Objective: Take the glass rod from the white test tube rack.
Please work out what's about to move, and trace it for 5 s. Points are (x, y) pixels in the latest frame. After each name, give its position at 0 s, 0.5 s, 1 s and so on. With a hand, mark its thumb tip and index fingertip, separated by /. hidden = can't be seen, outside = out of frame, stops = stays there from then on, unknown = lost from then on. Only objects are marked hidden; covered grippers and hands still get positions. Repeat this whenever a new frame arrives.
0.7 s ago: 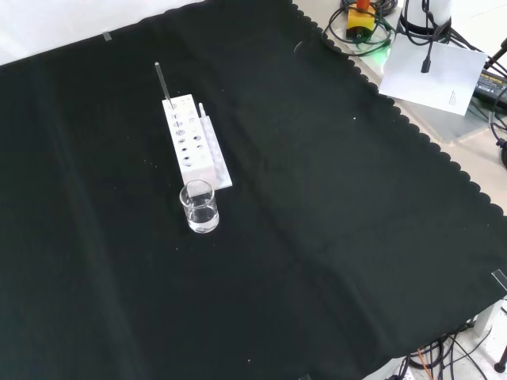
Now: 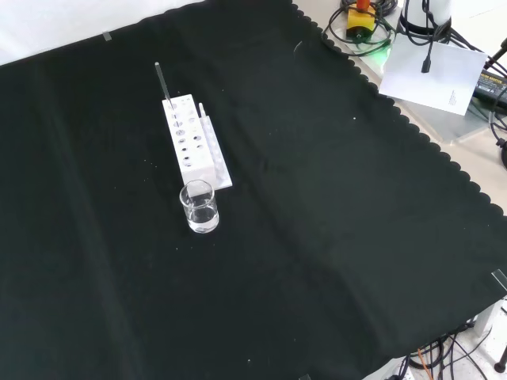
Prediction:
white robot hand: outside outside outside outside outside outside (157, 12)/(86, 0) (158, 19)/(87, 5) (164, 34)/(97, 20) (166, 46)/(103, 34) (171, 62)/(111, 53)

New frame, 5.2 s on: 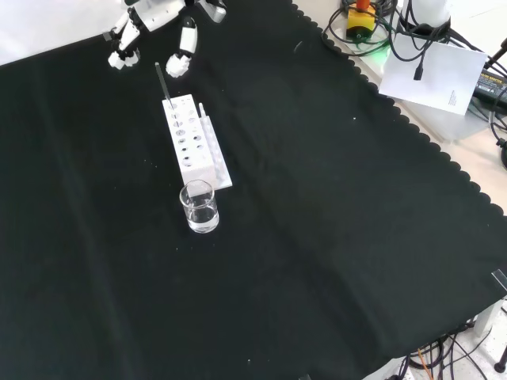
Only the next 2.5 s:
glass rod: (168, 97) (168, 97) (168, 97) (167, 96) (161, 74) (151, 39)
white robot hand: (174, 70)/(116, 63) (170, 72)/(135, 71) (167, 77)/(142, 79) (164, 75)/(147, 76) outside outside

